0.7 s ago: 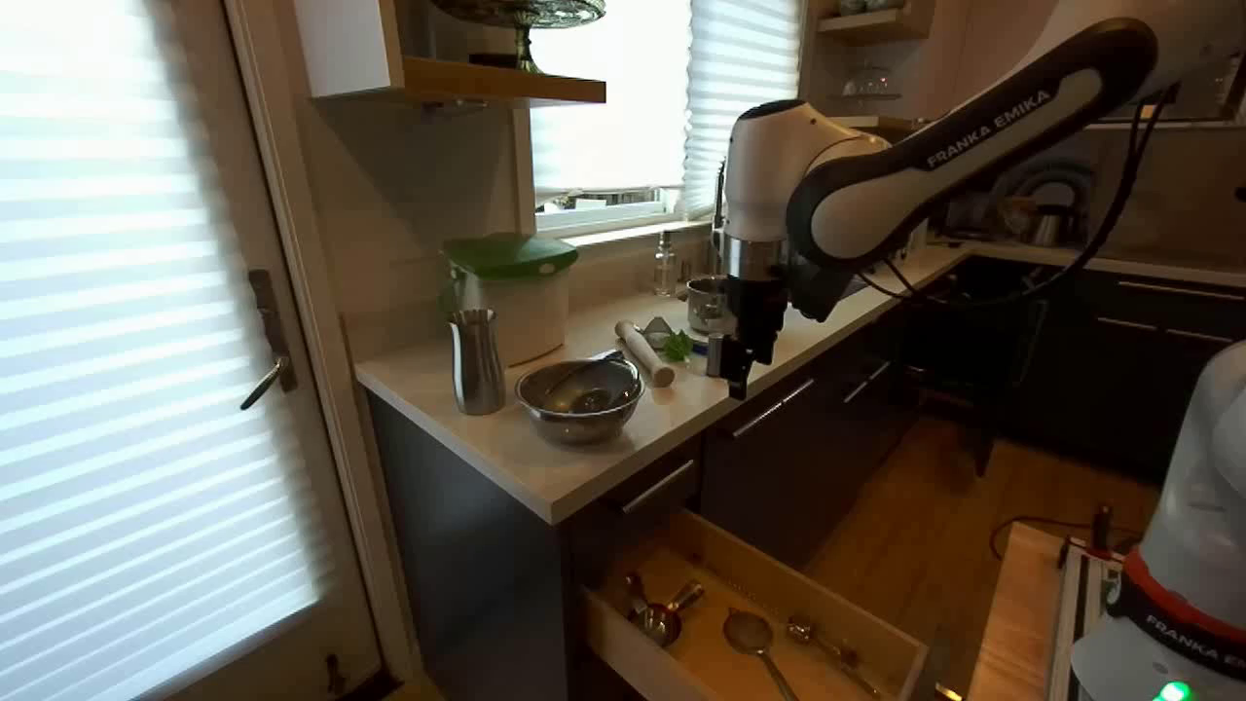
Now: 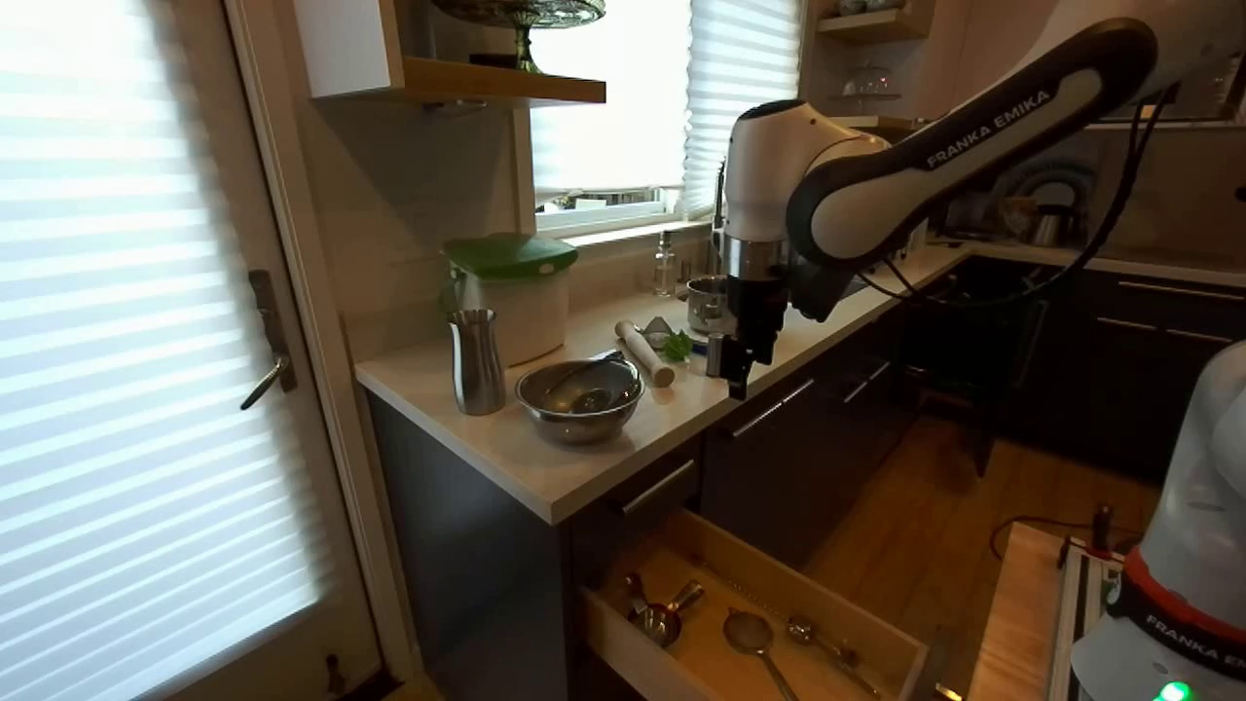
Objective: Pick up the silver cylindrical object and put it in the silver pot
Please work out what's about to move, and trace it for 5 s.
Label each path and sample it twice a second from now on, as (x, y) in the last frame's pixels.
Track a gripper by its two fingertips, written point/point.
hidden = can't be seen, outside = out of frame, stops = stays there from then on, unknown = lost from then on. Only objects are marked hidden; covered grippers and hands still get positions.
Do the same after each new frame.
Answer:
silver cylinder: (714, 356) (714, 356) (714, 356) (714, 356) (714, 356) (714, 356) (714, 356) (714, 356) (714, 356) (714, 342) (714, 323)
gripper: (763, 362)/(739, 395) (796, 327)/(762, 342) (832, 287)/(801, 280) (828, 292)/(799, 286) (818, 285)/(793, 294) (746, 286)/(723, 295) (738, 298)/(715, 306) (732, 322)/(708, 332) (729, 335)/(711, 342) (721, 339)/(711, 343) (724, 309)/(715, 313)

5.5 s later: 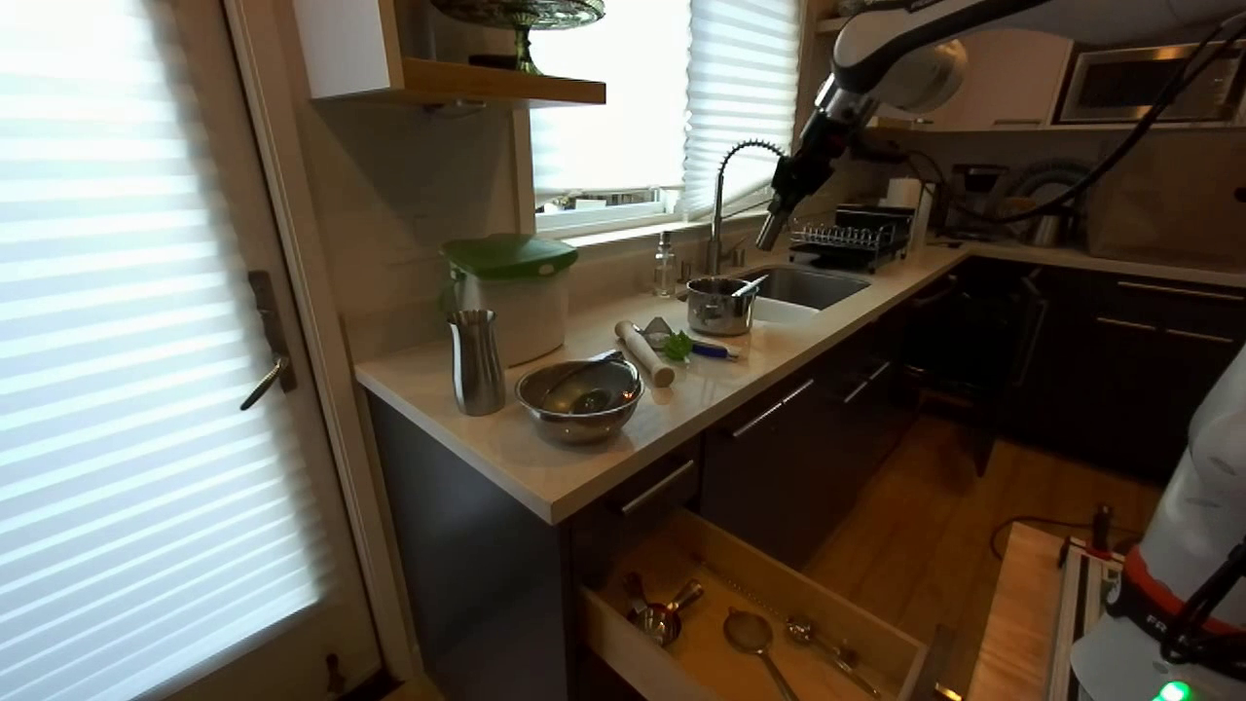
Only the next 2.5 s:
silver cylinder: (771, 228) (772, 232) (774, 236) (773, 240) (742, 240) (718, 252)
gripper: (786, 212)/(775, 212) (794, 172)/(783, 167) (775, 180)/(764, 175) (789, 234)/(777, 231) (756, 233)/(745, 230) (730, 248)/(719, 244)

